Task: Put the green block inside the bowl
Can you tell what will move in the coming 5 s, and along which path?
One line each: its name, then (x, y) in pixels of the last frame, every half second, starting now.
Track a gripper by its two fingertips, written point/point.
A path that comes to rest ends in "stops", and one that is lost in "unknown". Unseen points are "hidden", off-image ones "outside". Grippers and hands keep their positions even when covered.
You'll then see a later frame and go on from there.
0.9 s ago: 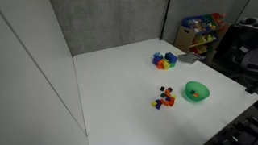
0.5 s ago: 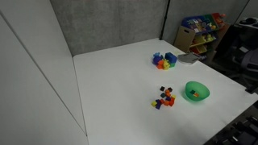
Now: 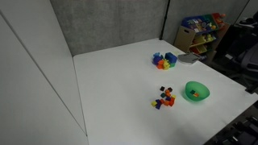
gripper: (237, 54)/(224, 63) (215, 66)/(203, 73) (199, 77)/(186, 81) (186, 86)/(174, 91) (178, 96)/(166, 100) (171, 101)/(160, 106) (168, 104)/(158, 108) (166, 106)/(156, 111) (165, 106)/(155, 111) (163, 105)/(154, 110) (160, 106)/(156, 108)

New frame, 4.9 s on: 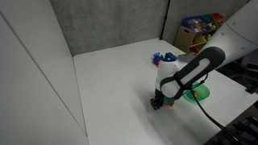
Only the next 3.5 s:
dark purple block: (158, 107) (155, 101) (160, 90) (177, 84) (192, 80) (195, 86) (197, 92) (198, 96)
gripper: (161, 106)/(155, 109) (157, 101)/(154, 103) (162, 90)/(159, 91) (179, 79)/(175, 81) (197, 80)/(193, 81) (206, 84)/(199, 86) (206, 77)/(194, 81) (198, 67)/(186, 70)

